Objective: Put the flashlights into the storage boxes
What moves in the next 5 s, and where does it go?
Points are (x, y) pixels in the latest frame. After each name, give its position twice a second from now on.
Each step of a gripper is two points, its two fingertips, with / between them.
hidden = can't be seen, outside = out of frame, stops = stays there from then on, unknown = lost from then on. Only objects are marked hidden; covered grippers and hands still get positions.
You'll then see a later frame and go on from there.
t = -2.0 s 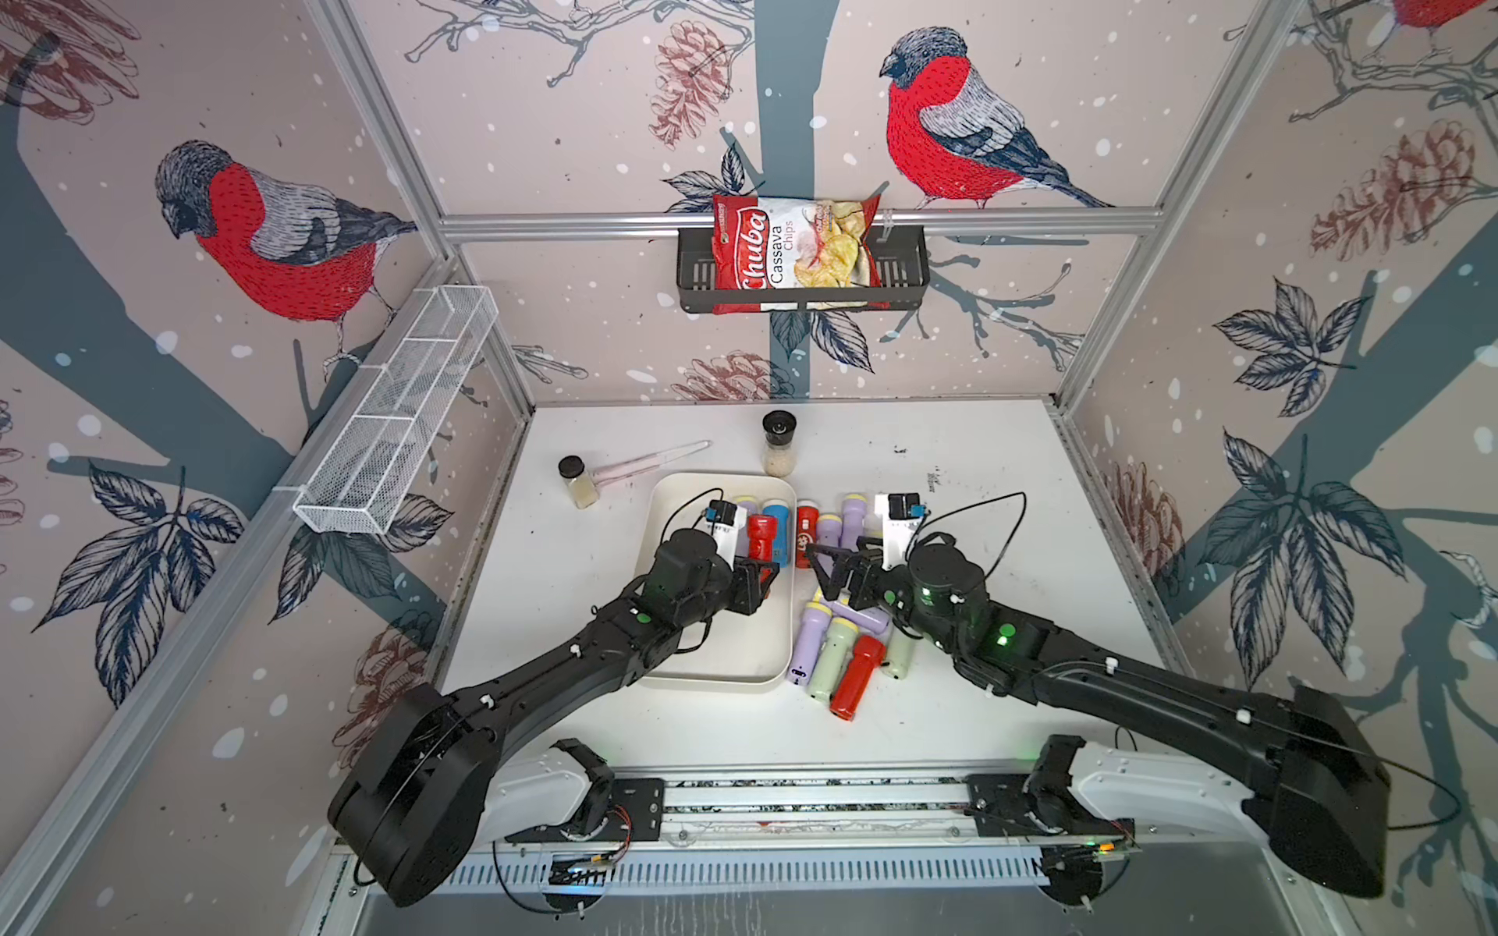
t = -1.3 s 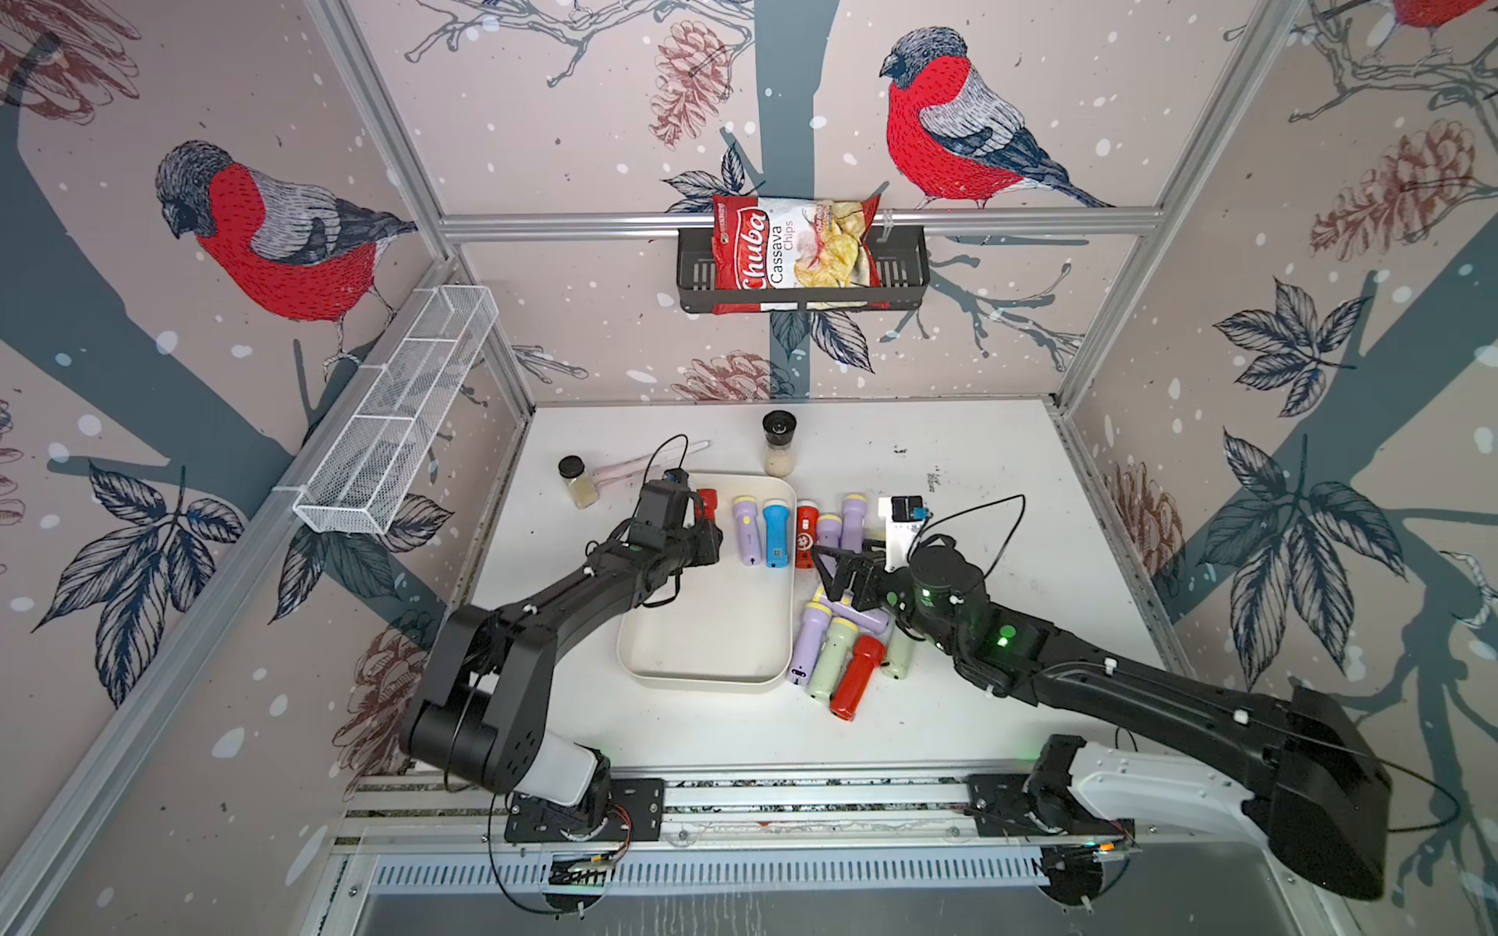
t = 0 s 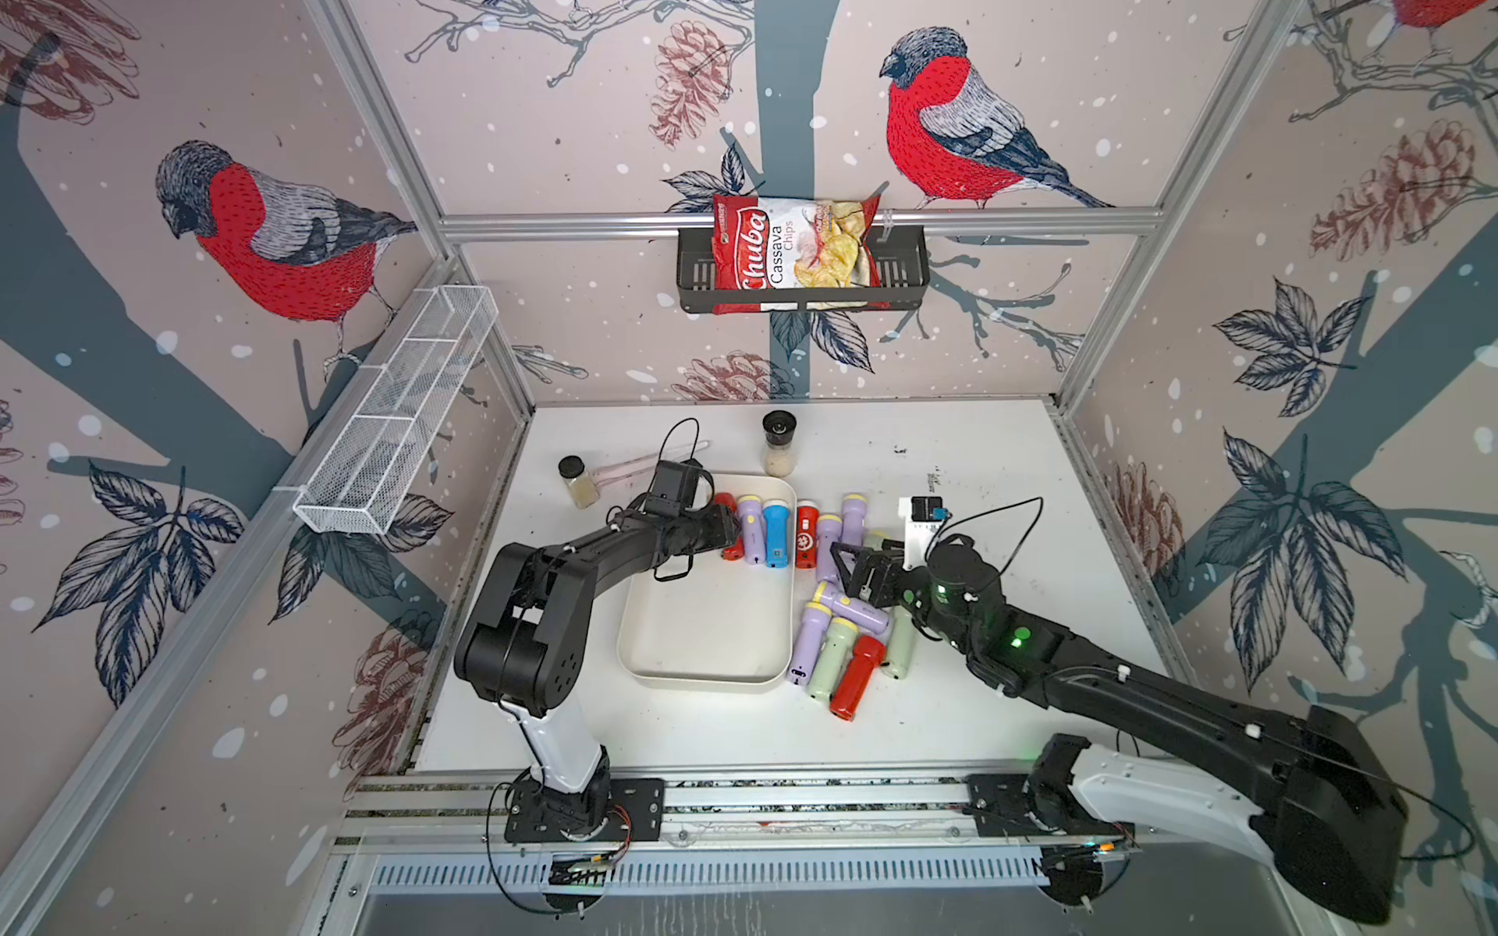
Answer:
pale green flashlight: (903, 643) (903, 643) (903, 643) (903, 643) (903, 643) (903, 643) (903, 634) (890, 590) (852, 572) (831, 569) (826, 565)
robot's left gripper: (716, 533)/(740, 527) (724, 512)/(750, 510) (727, 543)/(753, 548) (731, 553)/(757, 560) (732, 551)/(758, 558) (731, 552)/(756, 558) (728, 551)/(753, 557) (758, 549)/(780, 559) (816, 573)/(837, 594) (821, 568)/(843, 587) (824, 567)/(838, 579)
robot's right gripper: (833, 546)/(882, 543) (836, 543)/(885, 541) (870, 540)/(923, 547) (879, 587)/(931, 596) (887, 606)/(929, 616) (892, 610)/(928, 620) (893, 605)/(919, 613) (887, 555)/(908, 559) (843, 542)/(863, 541) (824, 543)/(844, 540) (817, 544)/(839, 540)

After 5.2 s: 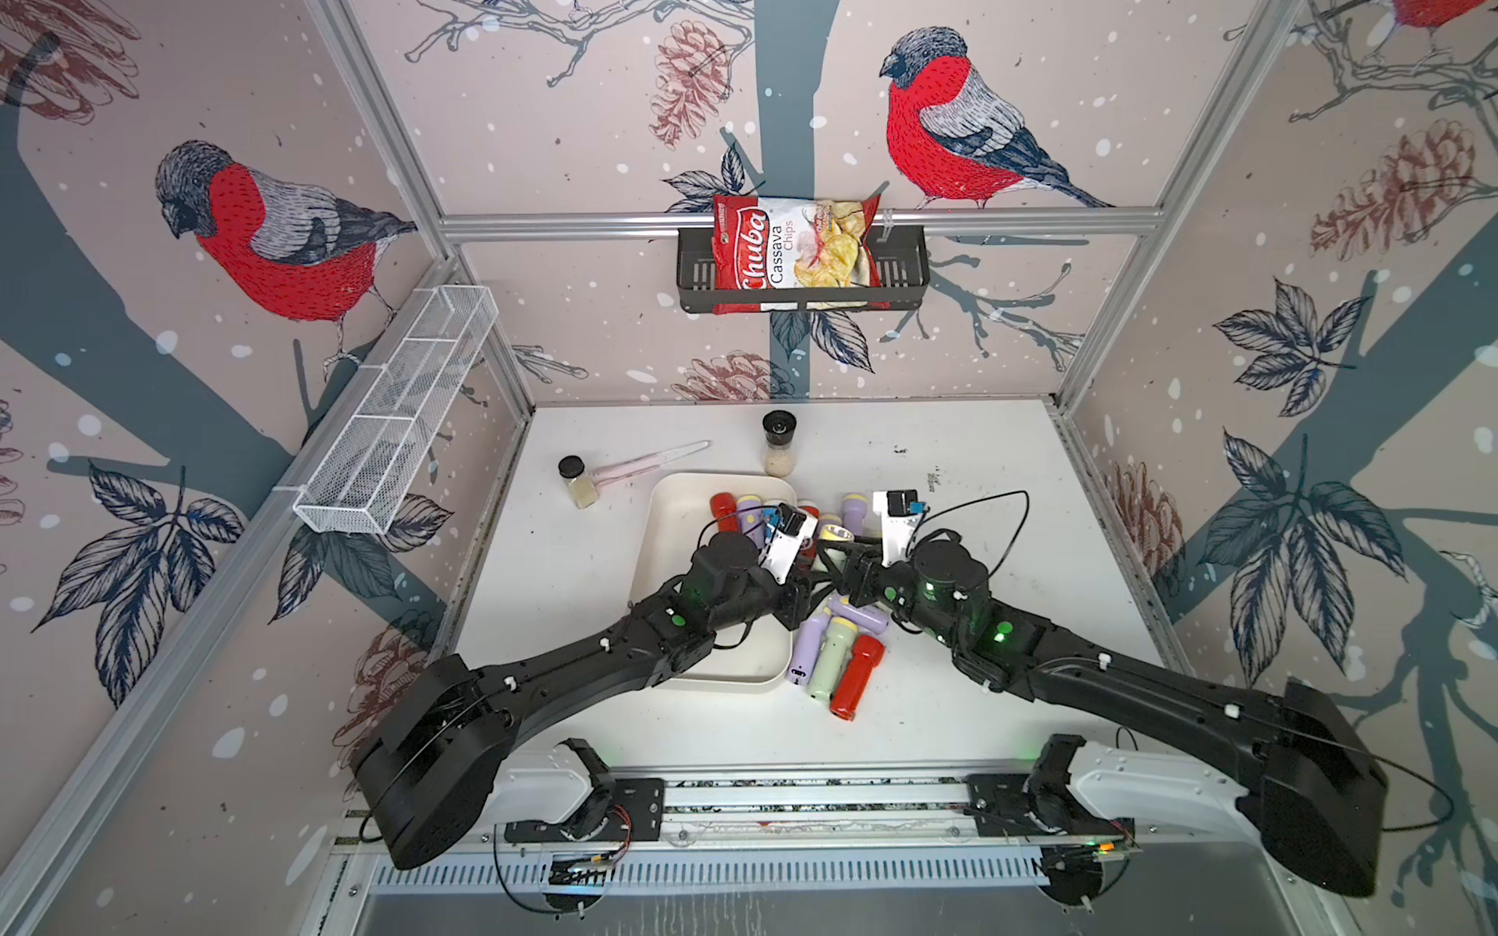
pale green flashlight: (824, 564) (745, 533) (698, 529) (706, 529) (707, 531) (707, 534) (706, 534) (700, 532) stops
robot's left gripper: (823, 565)/(838, 578) (746, 537)/(765, 540) (687, 526)/(705, 522) (700, 535)/(717, 531) (697, 533)/(720, 527) (691, 524)/(716, 517) (689, 532)/(711, 526) (693, 533)/(710, 529) (692, 521)/(714, 516) (698, 504)/(724, 500) (714, 551)/(742, 553)
robot's right gripper: (817, 544)/(839, 540) (822, 538)/(870, 533) (824, 541)/(871, 539) (832, 539)/(878, 540) (833, 541)/(880, 543) (834, 541)/(880, 542) (834, 540)/(881, 542) (835, 539)/(882, 541) (840, 540)/(886, 542) (838, 535)/(886, 537) (870, 558)/(922, 569)

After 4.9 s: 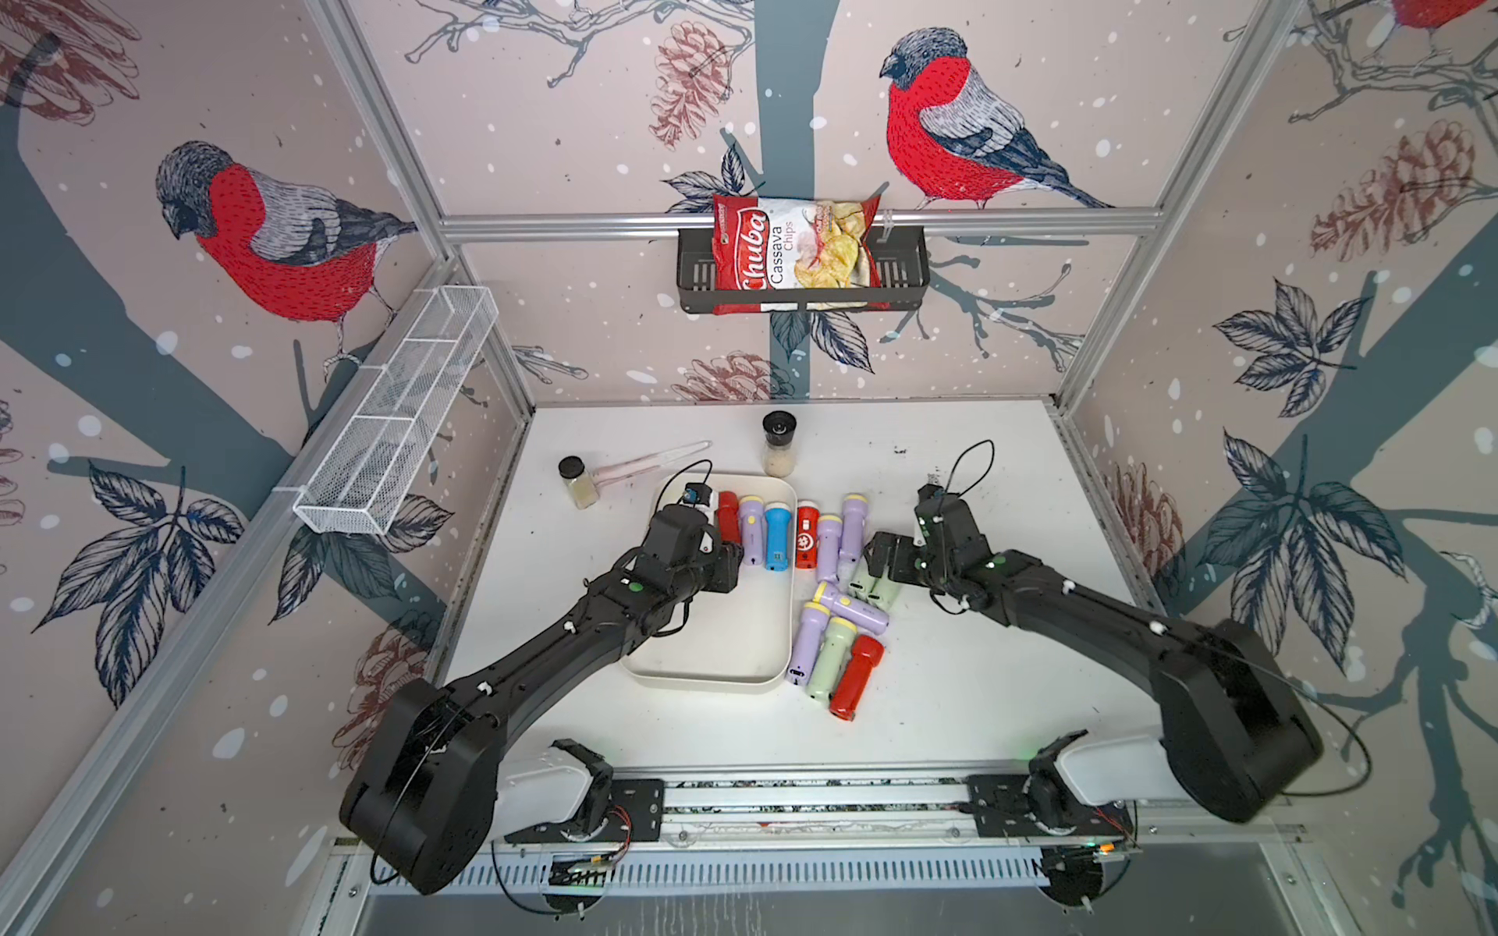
pale green flashlight: (892, 573) (892, 573) (910, 578) (909, 578) (911, 580) (899, 574) (859, 575) (838, 572) (829, 566) (821, 562) (777, 564)
robot's left gripper: (714, 548)/(742, 550) (713, 549)/(741, 551) (708, 546)/(737, 548) (702, 542)/(731, 544) (701, 542)/(730, 543) (732, 539)/(758, 546) (771, 549)/(792, 562) (801, 560)/(820, 575) (817, 567)/(834, 584) (823, 568)/(833, 577) (778, 572)/(794, 575)
robot's right gripper: (865, 551)/(916, 560) (878, 572)/(926, 583) (890, 562)/(929, 568) (897, 554)/(929, 557) (898, 555)/(925, 559) (885, 536)/(910, 537) (845, 545)/(869, 542) (826, 543)/(848, 539) (815, 536)/(838, 531) (808, 535)/(831, 529) (813, 531)/(864, 521)

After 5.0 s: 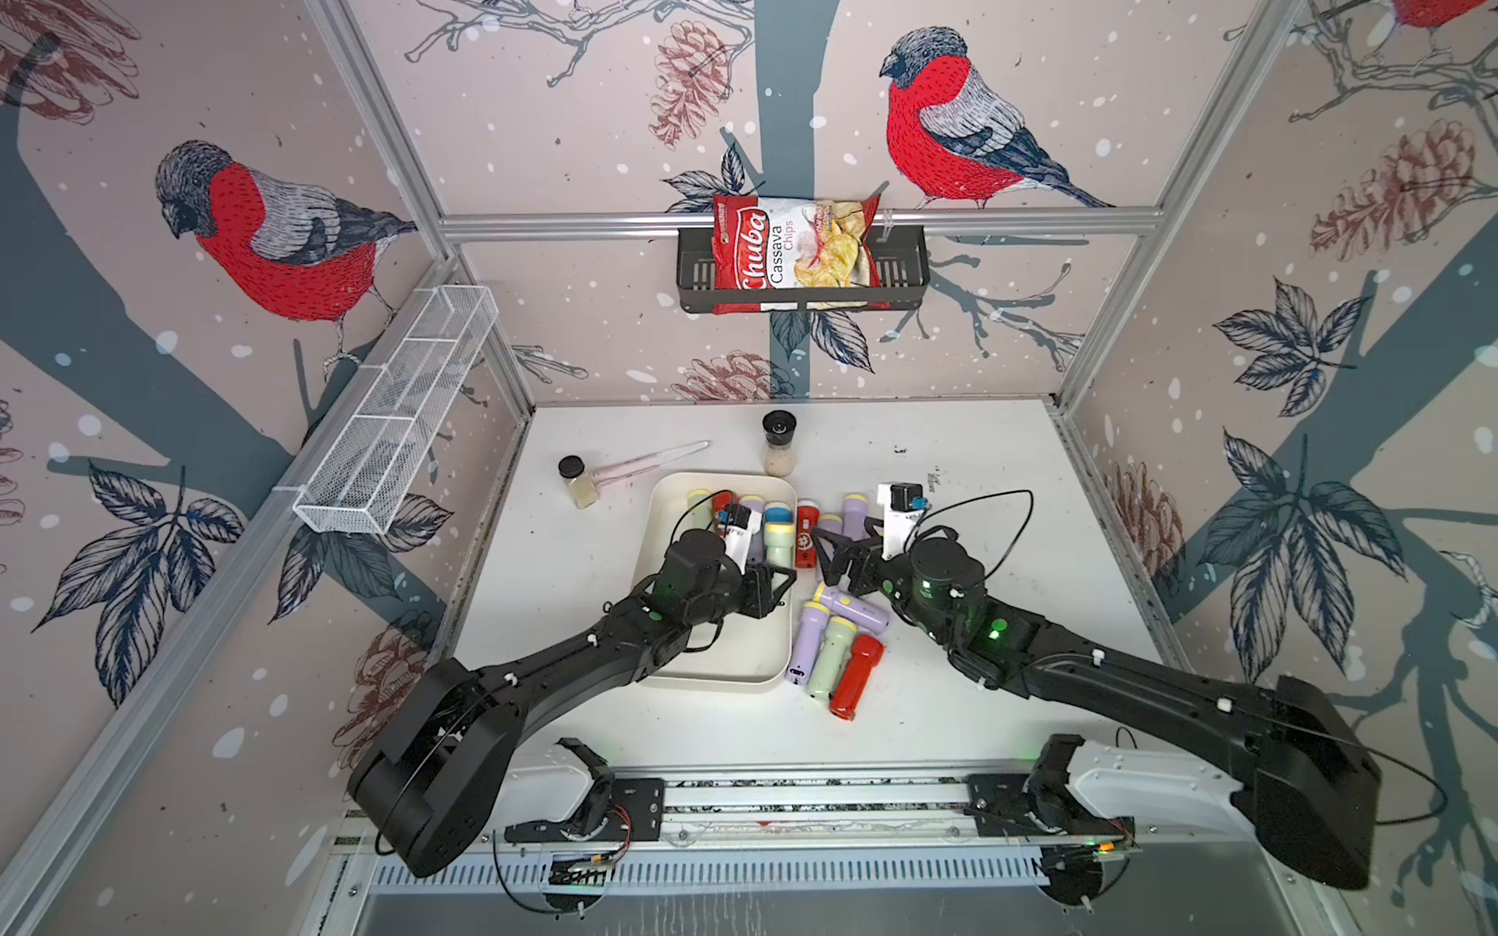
pale green flashlight: (777, 564) (740, 601) (749, 606) (765, 609) stops
robot's left gripper: (778, 572)/(794, 575) (743, 616)/(760, 613) (751, 621)/(768, 618) (761, 620)/(781, 618) (759, 613)/(781, 611) (761, 590)/(785, 591) (799, 601)/(824, 606) (865, 640)/(893, 653) (860, 655)/(889, 668) (855, 685)/(882, 699) (852, 693)/(871, 704)
robot's right gripper: (813, 531)/(864, 521) (816, 534)/(867, 525) (819, 534)/(870, 526) (818, 535)/(870, 528) (820, 535)/(872, 527) (831, 534)/(884, 529) (879, 528)/(930, 532) (940, 532)/(986, 551) (948, 541)/(990, 560) stops

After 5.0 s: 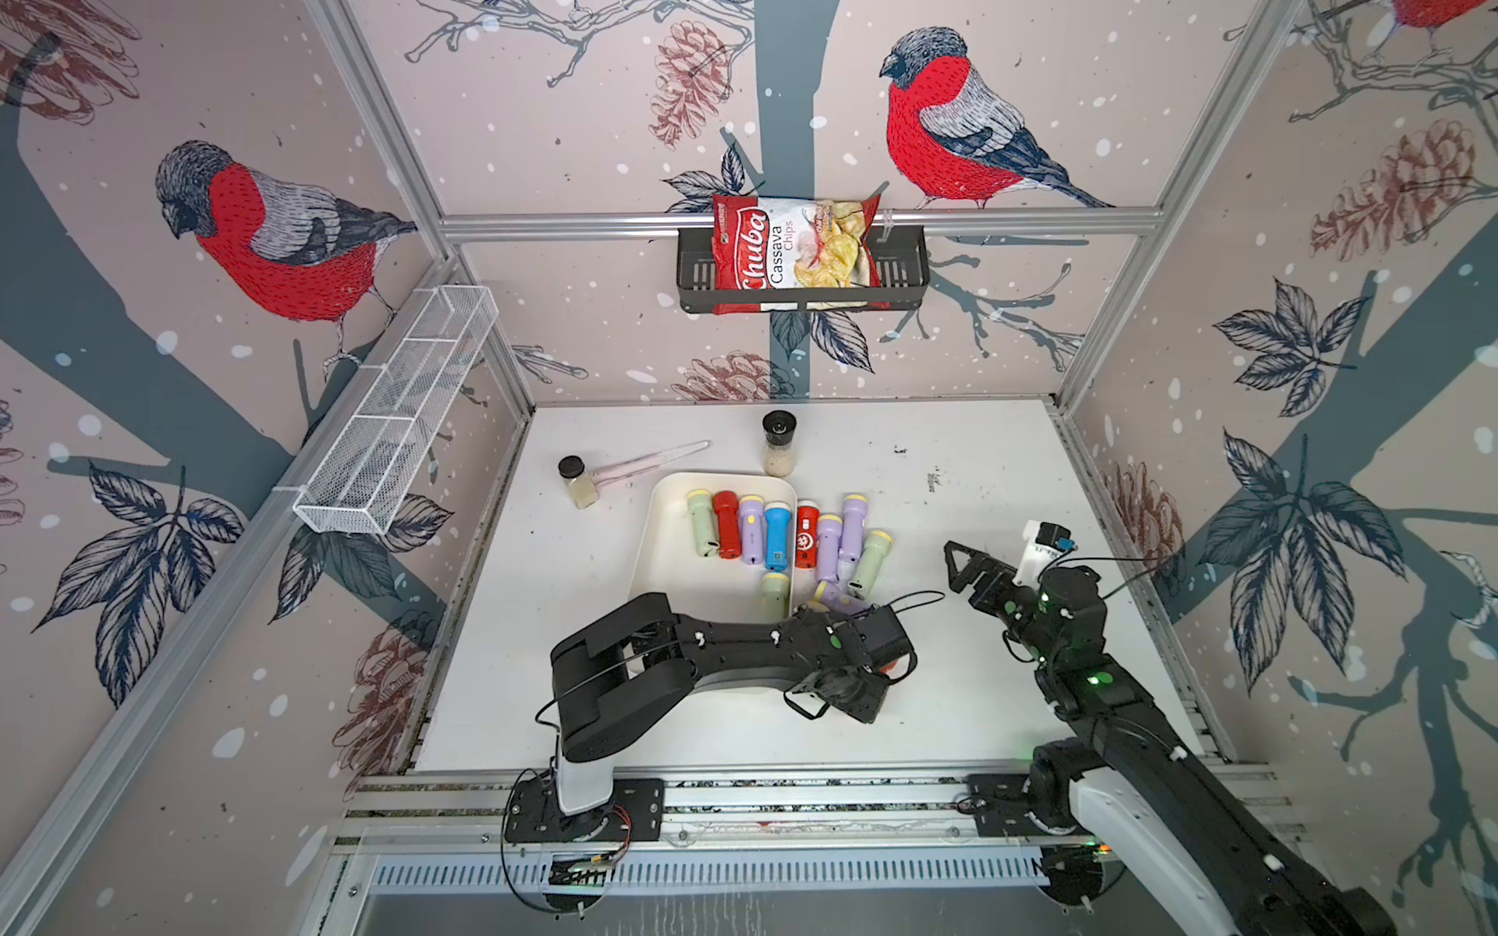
red flashlight: (873, 681) (844, 661) (777, 630) (709, 599) (719, 600) (728, 601) (736, 600) stops
robot's left gripper: (852, 693)/(871, 704) (856, 674)/(877, 684) (784, 614)/(806, 618) (704, 623)/(726, 622) (716, 633)/(736, 632) (720, 625)/(740, 623) (726, 625)/(745, 624) (731, 623)/(751, 622) (732, 614)/(753, 613) (730, 602)/(755, 603) (730, 589)/(755, 589)
robot's right gripper: (948, 545)/(990, 564) (933, 549)/(974, 563) (884, 550)/(926, 552) (846, 554)/(888, 545) (842, 551)/(885, 542) (844, 550)/(889, 540) stops

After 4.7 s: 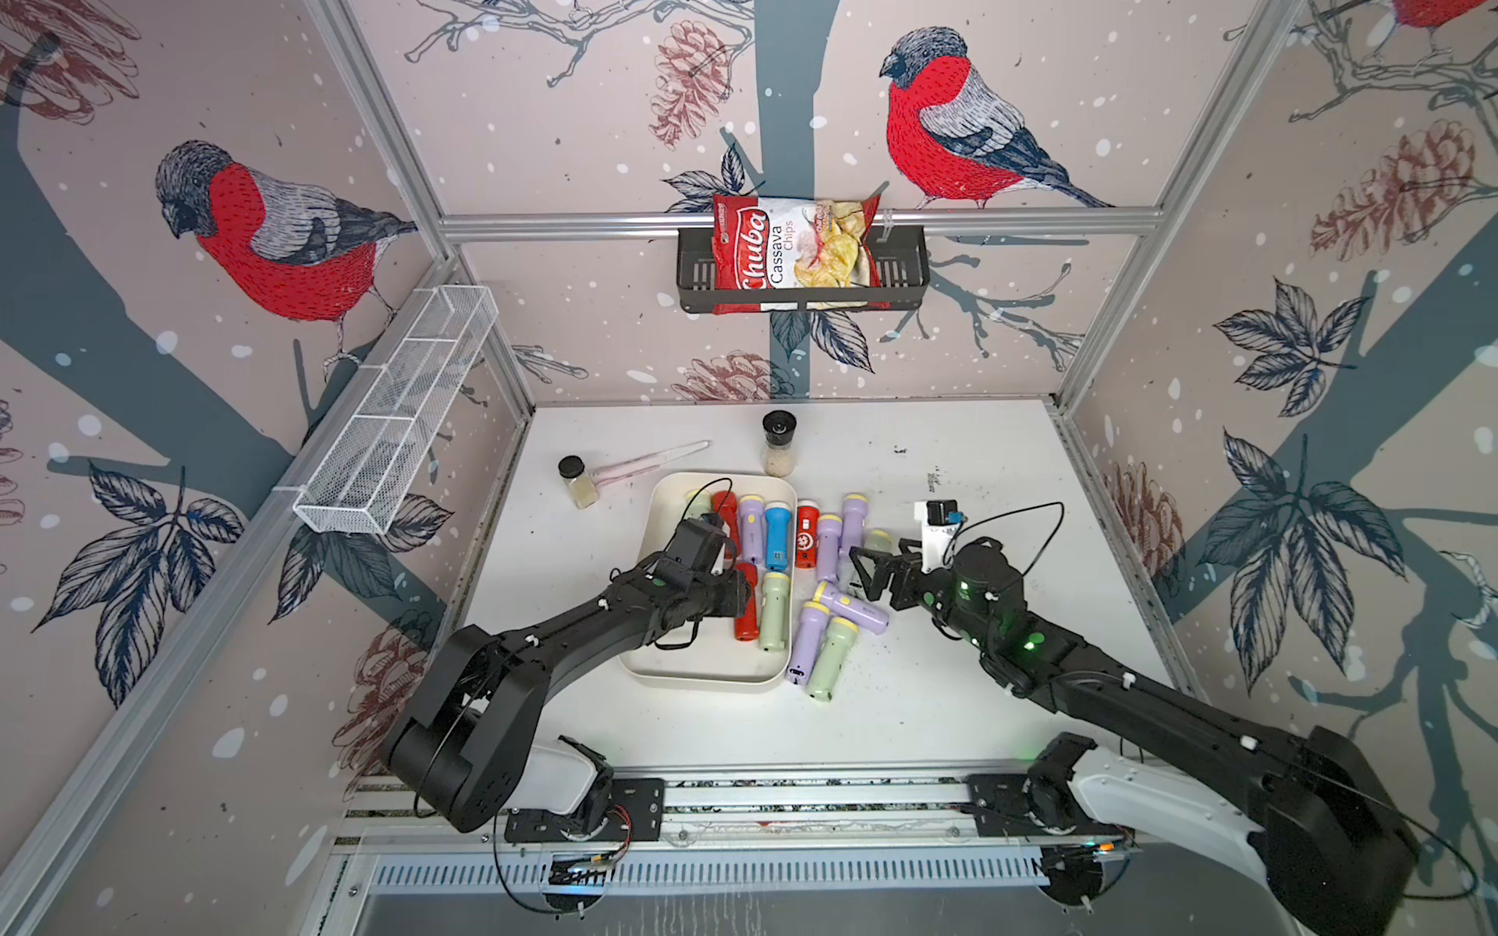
red flashlight: (747, 601) (747, 601) (747, 601) (747, 601) (747, 601) (736, 601) (718, 601) (705, 601) stops
robot's left gripper: (724, 592)/(750, 592) (737, 589)/(761, 589) (734, 581)/(760, 581) (718, 578)/(748, 575) (724, 590)/(754, 586) (737, 587)/(765, 584) (722, 563)/(751, 561) (699, 559)/(730, 558) (696, 554)/(729, 552) stops

